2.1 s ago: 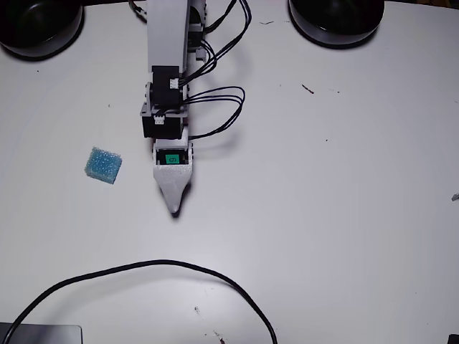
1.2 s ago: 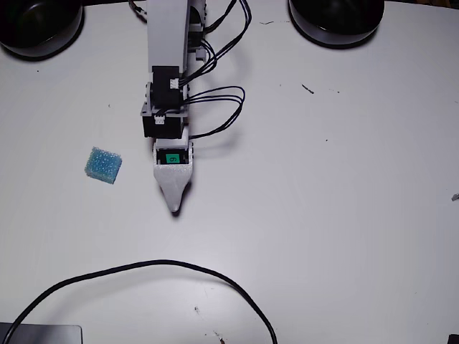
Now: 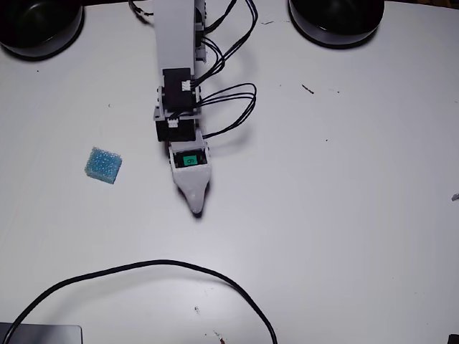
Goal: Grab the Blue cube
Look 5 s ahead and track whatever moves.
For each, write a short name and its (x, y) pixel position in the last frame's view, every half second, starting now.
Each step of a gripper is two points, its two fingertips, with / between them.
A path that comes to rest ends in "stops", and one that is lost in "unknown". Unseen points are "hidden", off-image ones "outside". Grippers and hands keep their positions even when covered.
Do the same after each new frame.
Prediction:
blue foam cube: (103, 166) (103, 166) (103, 166) (103, 166) (103, 166) (103, 165) (97, 164) (87, 159) (112, 158) (185, 151) (256, 123)
gripper: (196, 206)/(197, 212) (191, 198)/(199, 208) (167, 184)/(189, 198) (112, 166)/(152, 179) (82, 160)/(126, 172) (73, 158)/(115, 173) (73, 164)/(112, 179) (66, 159)/(99, 176) (95, 161)/(126, 173) (169, 162)/(205, 160) (245, 138)/(277, 120)

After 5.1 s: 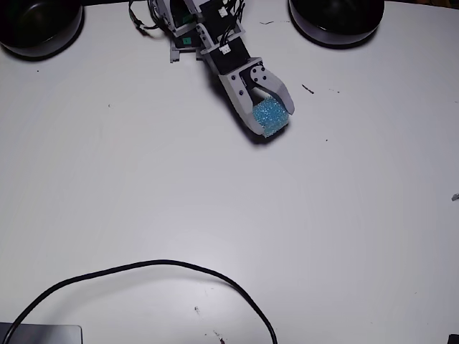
blue foam cube: (270, 117) (303, 83) (324, 31) (328, 1) hidden hidden (339, 16) stops
gripper: (260, 133)/(292, 113) (301, 101)/(321, 74) (332, 48)/(338, 22) (336, 12)/(339, 0) outside outside (351, 15)/(356, 2) (326, 66)/(345, 28) (260, 125)/(302, 99) (228, 159)/(255, 150) (196, 193)/(209, 201)

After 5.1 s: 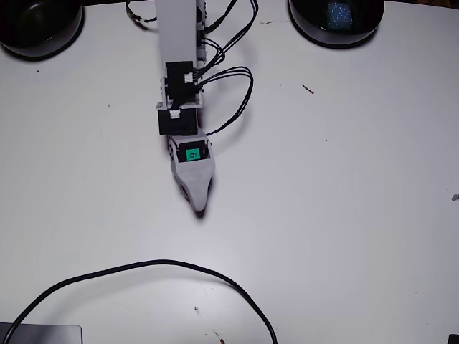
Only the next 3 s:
gripper: (189, 200)/(199, 211) (188, 197)/(196, 207) (186, 191)/(201, 206) stops

